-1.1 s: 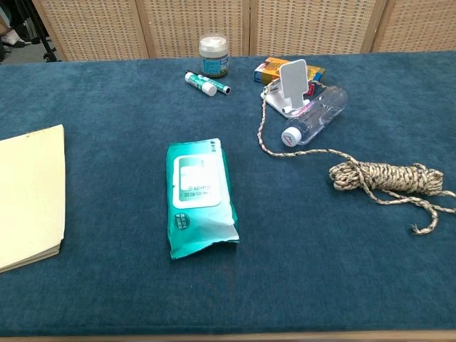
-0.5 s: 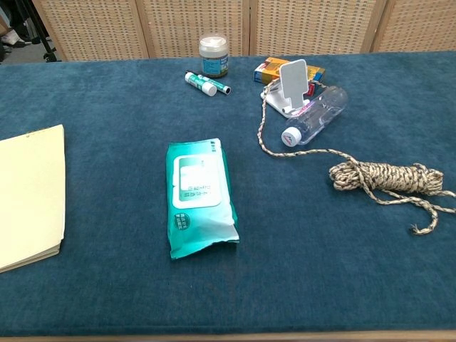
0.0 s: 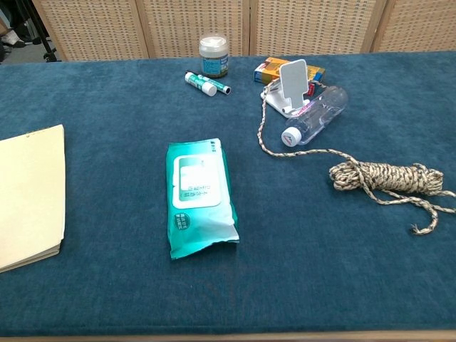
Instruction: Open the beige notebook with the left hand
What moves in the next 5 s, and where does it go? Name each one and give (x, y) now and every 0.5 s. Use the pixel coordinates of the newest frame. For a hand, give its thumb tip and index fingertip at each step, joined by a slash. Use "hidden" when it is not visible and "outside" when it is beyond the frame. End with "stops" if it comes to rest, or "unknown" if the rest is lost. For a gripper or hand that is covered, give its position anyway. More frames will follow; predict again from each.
beige spiral notebook: (21, 198) (21, 198) (21, 198) (21, 198) (21, 198) (21, 199) (21, 199) (26, 203) (38, 222) (49, 235) (57, 236)

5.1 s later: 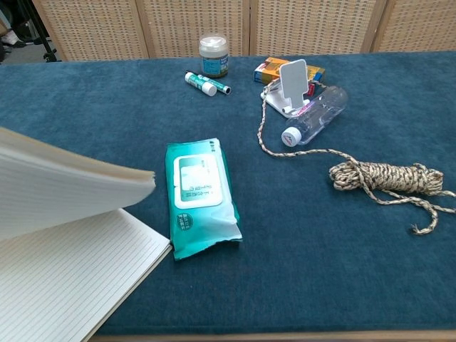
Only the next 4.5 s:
beige spiral notebook: (58, 237) (52, 218) (50, 225) (50, 228) (51, 234) (51, 234) (51, 234) (50, 233) (48, 232) (46, 232)
left robot hand: outside outside outside outside outside outside (9, 220)/(45, 148) (12, 233)/(46, 165) (0, 227)/(26, 158) outside

